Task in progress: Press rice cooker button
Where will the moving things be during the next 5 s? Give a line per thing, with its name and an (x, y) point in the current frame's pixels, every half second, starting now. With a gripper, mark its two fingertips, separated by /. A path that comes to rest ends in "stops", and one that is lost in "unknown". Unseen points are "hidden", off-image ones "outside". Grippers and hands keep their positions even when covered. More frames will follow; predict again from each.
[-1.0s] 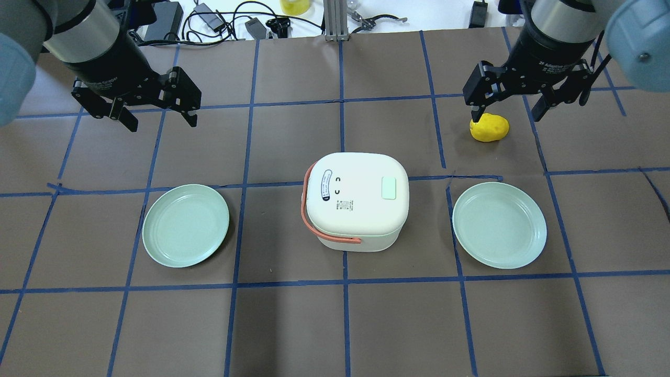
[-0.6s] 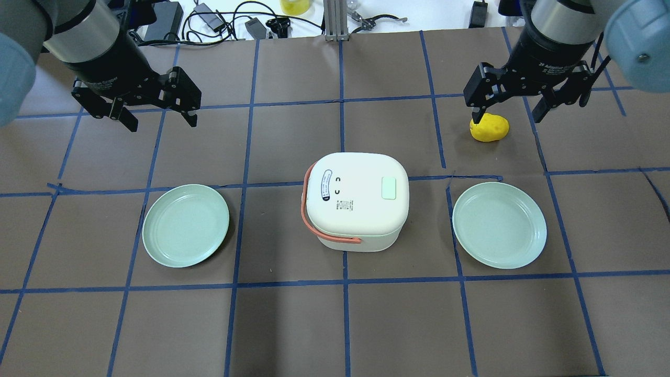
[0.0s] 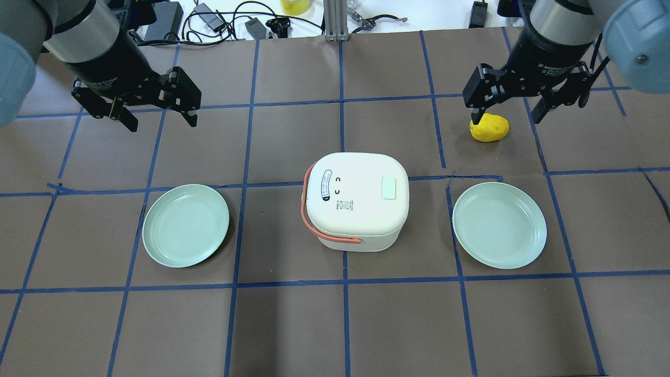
robot's right gripper: (477, 119)/(533, 118) (477, 119)/(533, 119) (476, 119)/(528, 119) (477, 126)/(493, 127) (447, 140)/(447, 140) (413, 159)/(413, 159) (398, 174)/(398, 174) (395, 179)/(395, 179) stops

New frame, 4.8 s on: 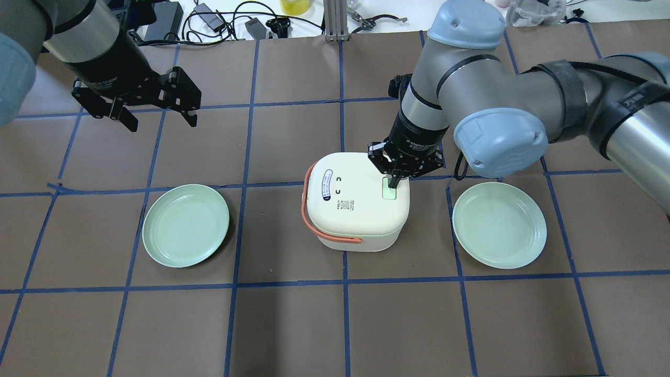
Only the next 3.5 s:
white rice cooker lid: (358, 194) (358, 194) (358, 192) (343, 180) (321, 168) (309, 167) stops
robot's right gripper: (393, 183)/(393, 183) (393, 183)/(393, 183) (393, 178)/(393, 178) (391, 140)/(418, 144) (414, 100)/(467, 108) (455, 100)/(511, 102) (467, 107)/(524, 108) (467, 108)/(524, 110)

